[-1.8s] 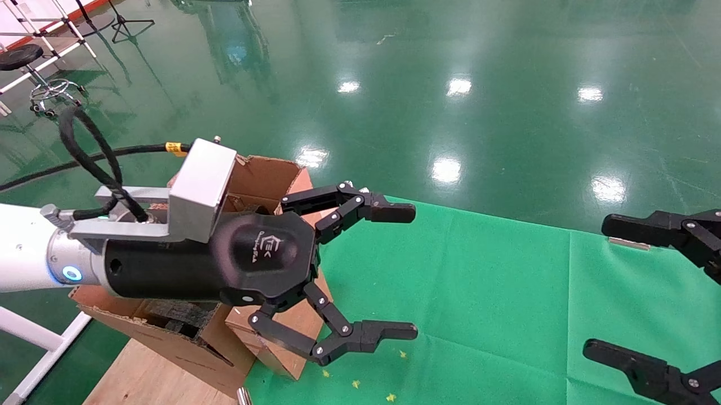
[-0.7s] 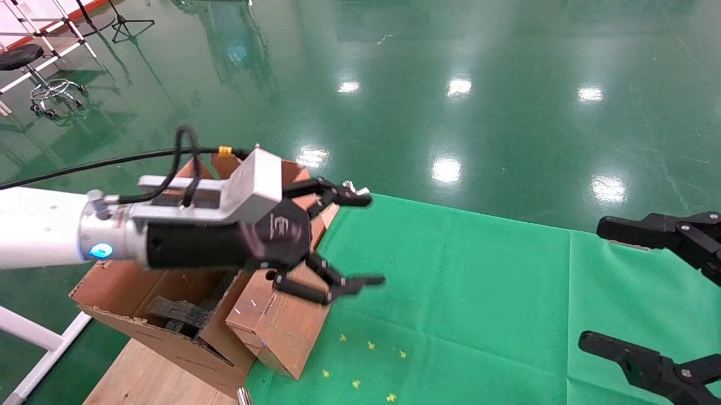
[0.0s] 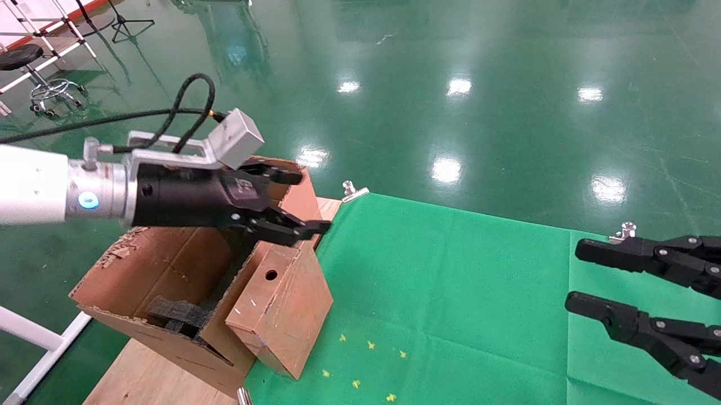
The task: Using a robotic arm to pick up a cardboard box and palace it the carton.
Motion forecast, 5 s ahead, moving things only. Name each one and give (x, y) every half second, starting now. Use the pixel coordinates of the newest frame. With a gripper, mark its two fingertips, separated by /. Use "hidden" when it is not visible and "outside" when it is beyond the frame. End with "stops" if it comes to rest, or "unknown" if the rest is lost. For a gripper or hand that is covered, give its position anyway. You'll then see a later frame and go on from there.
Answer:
small brown cardboard box: (281, 304) (281, 304) (281, 304) (281, 304) (283, 278) (285, 245) (264, 204) (171, 151) (173, 191) (174, 230) (177, 259)
robot's left gripper: (321, 225)/(303, 182) (291, 258)/(269, 226) (300, 285)/(277, 255) (302, 285)/(279, 254) (302, 284)/(282, 256) (305, 269)/(292, 252) (261, 144)/(253, 135) (174, 145)/(165, 137) (163, 192)/(155, 186) (173, 214)/(165, 209) (184, 241)/(176, 237)
robot's right gripper: (700, 360)/(707, 293) (694, 333)/(696, 312) (694, 326)/(695, 319) (694, 325)/(695, 318) (694, 338)/(698, 308) (705, 372)/(714, 286) outside outside stops

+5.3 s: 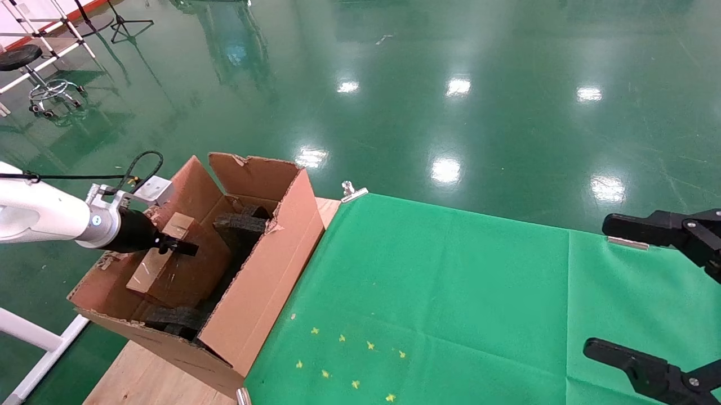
small brown cardboard box: (181, 267) (182, 268) (212, 283) (213, 286) stops
robot's left gripper: (187, 244)/(179, 241) (189, 246)/(177, 241) (194, 231)/(173, 220) (196, 183)/(166, 168) (221, 173)/(192, 156) (278, 164)/(253, 141) (334, 178)/(314, 142) (384, 238)/(374, 174) (404, 342)/(408, 232) (403, 332)/(406, 226) (403, 324)/(404, 222)

